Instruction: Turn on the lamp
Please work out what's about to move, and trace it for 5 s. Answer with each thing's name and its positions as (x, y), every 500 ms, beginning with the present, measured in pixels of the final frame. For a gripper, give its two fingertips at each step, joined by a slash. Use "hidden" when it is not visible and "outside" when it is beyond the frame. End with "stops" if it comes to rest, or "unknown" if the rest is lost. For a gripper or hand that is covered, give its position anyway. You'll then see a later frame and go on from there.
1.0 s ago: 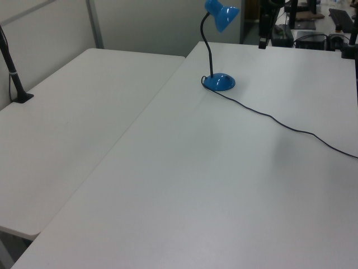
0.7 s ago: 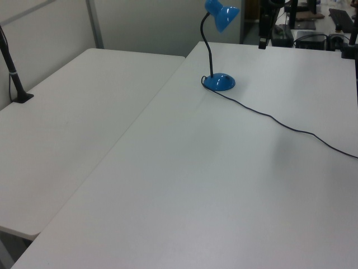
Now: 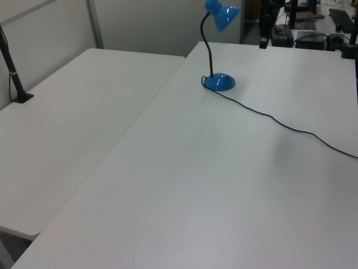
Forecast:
gripper: (267, 39)/(263, 48) (272, 36)/(272, 46) (265, 50)/(262, 60) (245, 68)/(245, 69) (231, 74)/(231, 74) (229, 74)/(229, 74) (226, 74)/(226, 74) (226, 74)/(225, 74) (232, 72)/(232, 72) (254, 61)/(250, 66) (272, 34)/(268, 42)

